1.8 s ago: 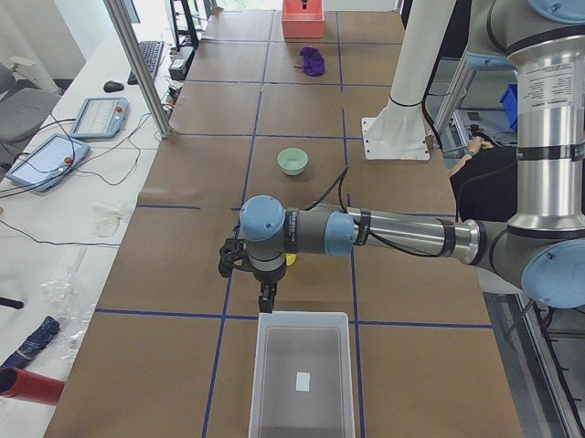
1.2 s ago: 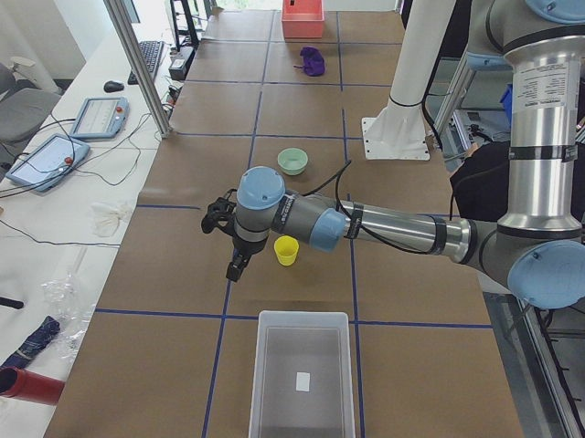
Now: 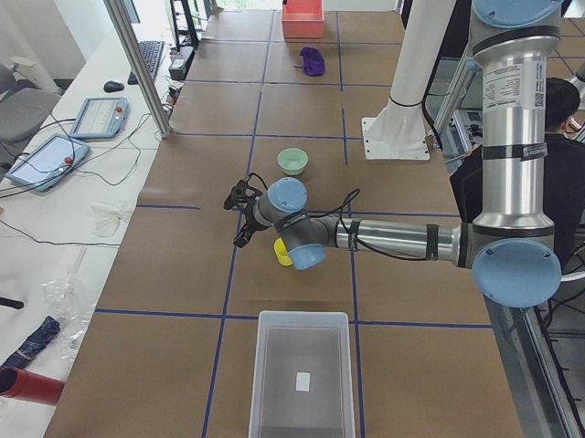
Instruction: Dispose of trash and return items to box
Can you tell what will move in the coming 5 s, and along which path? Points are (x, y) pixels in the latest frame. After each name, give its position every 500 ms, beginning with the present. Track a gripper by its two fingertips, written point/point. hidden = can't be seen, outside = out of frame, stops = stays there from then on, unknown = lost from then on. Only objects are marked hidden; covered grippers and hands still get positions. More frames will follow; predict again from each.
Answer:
yellow cup: (286, 250) (286, 250) (285, 250) (283, 249) (281, 254) (279, 262) (277, 304) (275, 346) (280, 336) (281, 341) (281, 350)
left gripper: (238, 246)/(239, 242) (268, 265)/(269, 258) (277, 265)/(278, 260) (284, 264)/(285, 259) (280, 269)/(281, 265) (275, 277)/(277, 274) (272, 323)/(273, 319) (268, 370)/(270, 365) (274, 364)/(275, 358) (267, 352)/(269, 346) (255, 339)/(258, 332)

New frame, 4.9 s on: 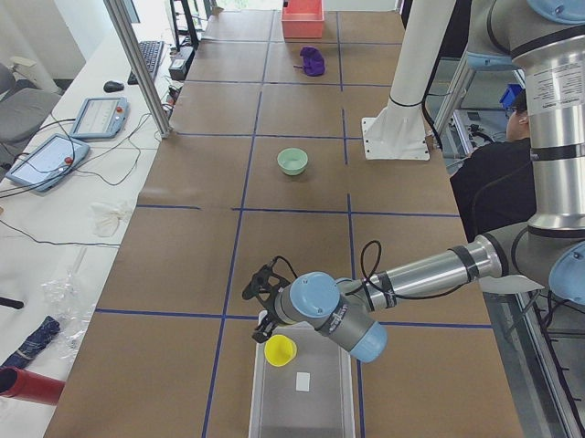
purple cloth: (312, 61) (312, 61) (312, 61) (312, 60) (311, 57) (307, 40) (305, 20) (302, 4) (295, 12) (292, 16) (292, 16)
left gripper: (258, 342)/(261, 335) (238, 319)/(241, 313) (220, 297)/(223, 292) (220, 294)/(223, 289) (219, 292)/(222, 287) (219, 292)/(222, 286) (219, 291)/(222, 286) (220, 290)/(222, 284) (221, 281)/(223, 276) (229, 252)/(231, 247) (246, 215)/(248, 210)
right gripper: outside outside (300, 46)/(303, 43) (304, 44)/(307, 41) (307, 38)/(310, 37) (303, 23)/(305, 22) outside outside outside outside outside

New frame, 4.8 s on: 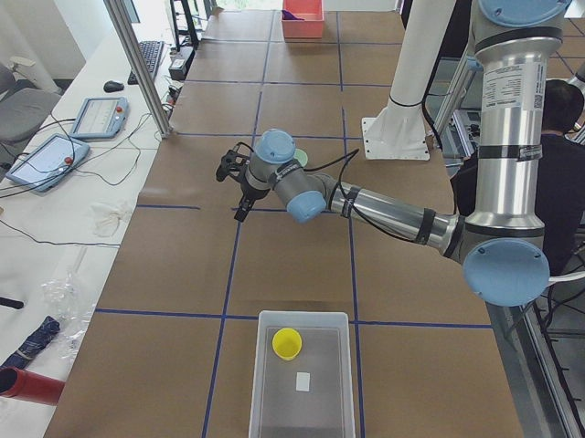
light green bowl: (292, 162) (292, 162) (292, 162) (292, 162) (282, 159) (271, 156) (260, 153) (244, 215) (273, 290) (310, 367) (315, 382)
left gripper: (239, 221)/(240, 216) (258, 206)/(259, 201) (277, 191)/(279, 186) (297, 176)/(298, 171) (283, 170)/(284, 166) (268, 166)/(270, 162) (254, 161)/(256, 158) (229, 220)/(232, 216) (254, 303)/(257, 299) (286, 389)/(290, 384) (287, 398)/(291, 392)

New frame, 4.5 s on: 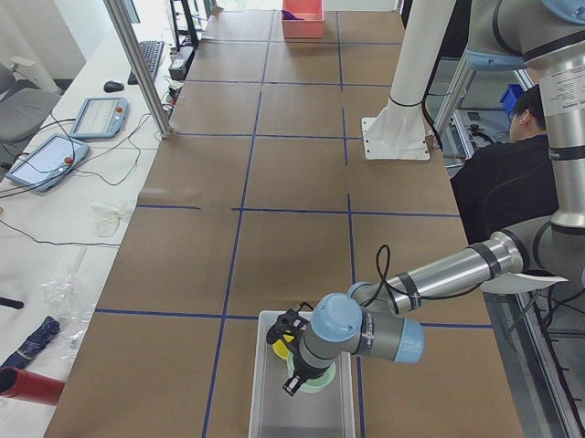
light green bowl: (312, 371) (315, 382) (318, 392) stops
left gripper: (288, 394)/(292, 390) (287, 398)/(291, 392) (287, 399)/(290, 392) (283, 366)/(285, 359) (278, 332)/(280, 327) (277, 325)/(278, 320) (276, 321)/(277, 316) stops

